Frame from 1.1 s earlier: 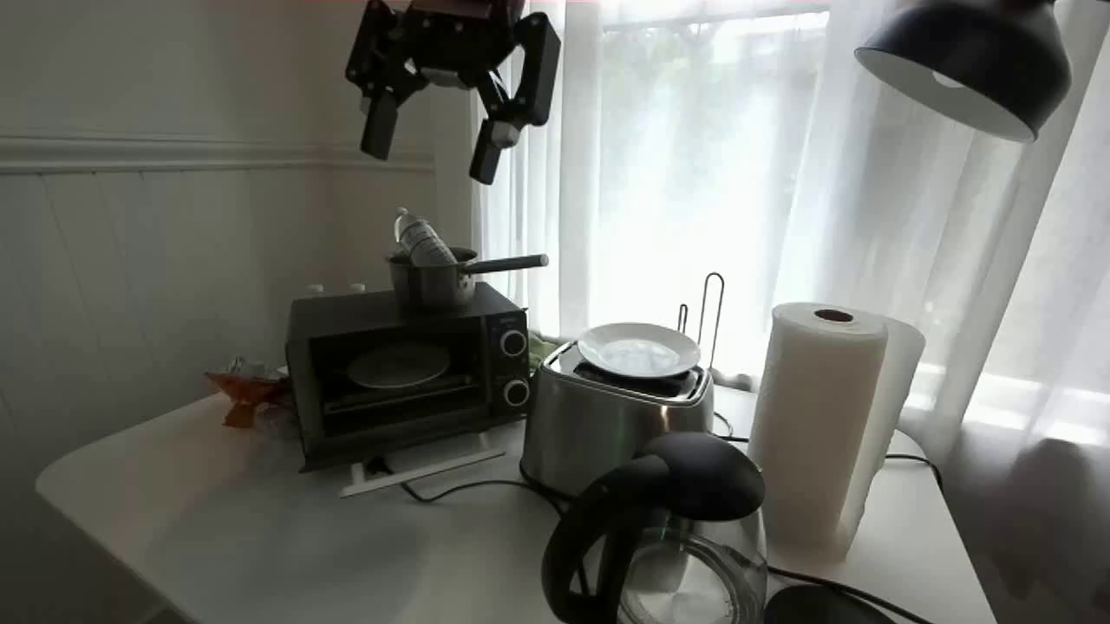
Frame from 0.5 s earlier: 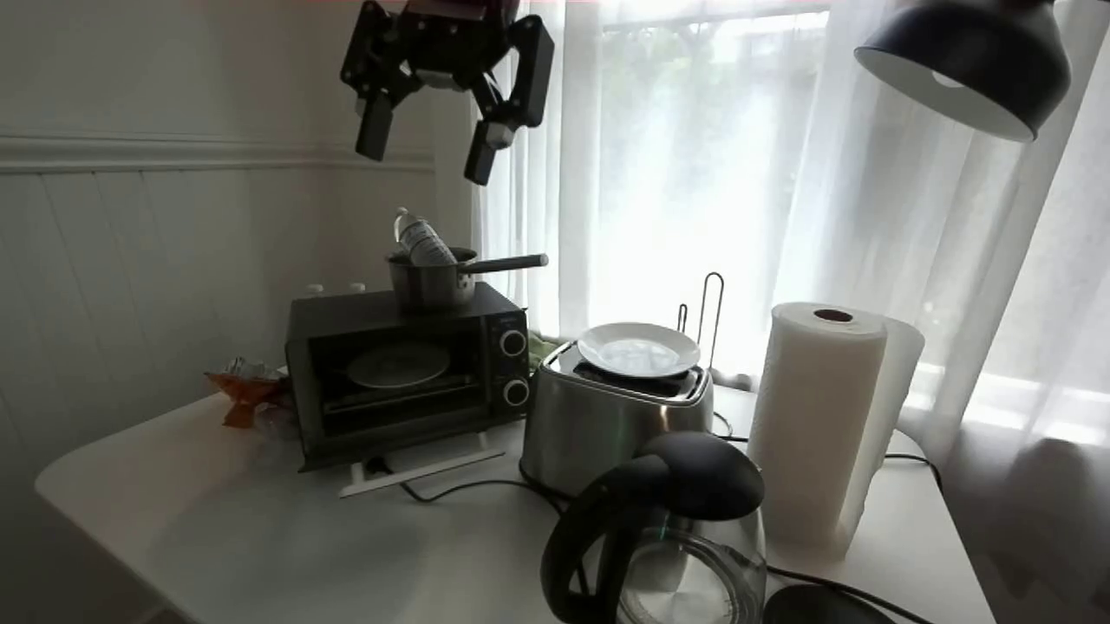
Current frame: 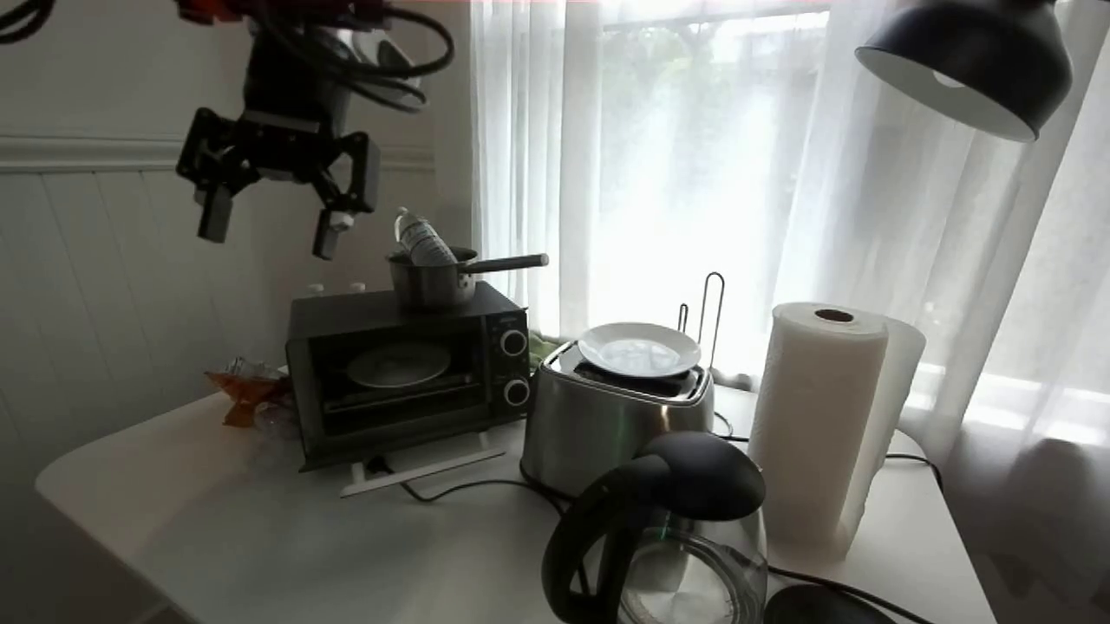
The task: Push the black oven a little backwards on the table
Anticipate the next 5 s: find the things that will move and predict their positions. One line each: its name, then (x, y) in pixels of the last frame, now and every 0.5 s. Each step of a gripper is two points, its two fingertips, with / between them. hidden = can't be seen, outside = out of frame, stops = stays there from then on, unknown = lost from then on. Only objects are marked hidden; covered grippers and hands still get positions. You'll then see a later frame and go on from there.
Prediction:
black toaster oven: (408, 381) (408, 381) (408, 381) (408, 381) (408, 381) (408, 381) (407, 383) (405, 395) (399, 393) (389, 388) (379, 384)
gripper: (318, 257)/(217, 240) (278, 328)/(179, 330) (282, 331)/(184, 332) (315, 345)/(236, 351) (315, 375)/(282, 379) (305, 376)/(304, 376) (304, 375)/(304, 375) (300, 374)/(300, 374) (293, 372)/(293, 372) (282, 366)/(282, 366) (274, 359)/(274, 359)

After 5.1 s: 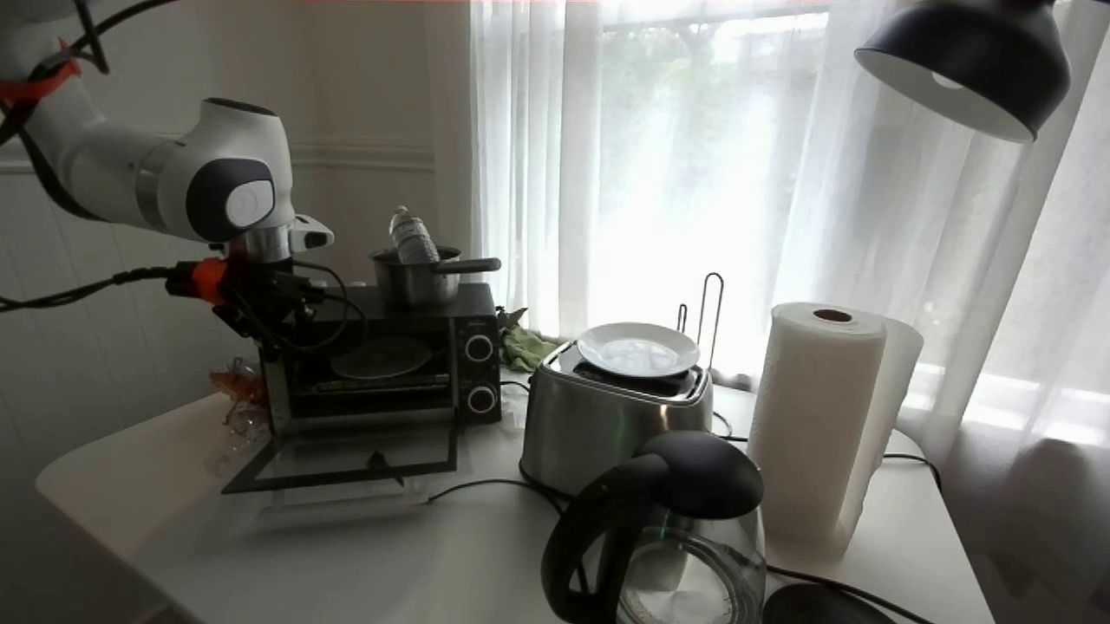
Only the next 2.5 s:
gripper: (273, 358)/(273, 357) (270, 356)/(269, 356) (248, 331)/(248, 331) (248, 279)/(220, 276) (317, 247)/(236, 239) (365, 277)/(271, 265)

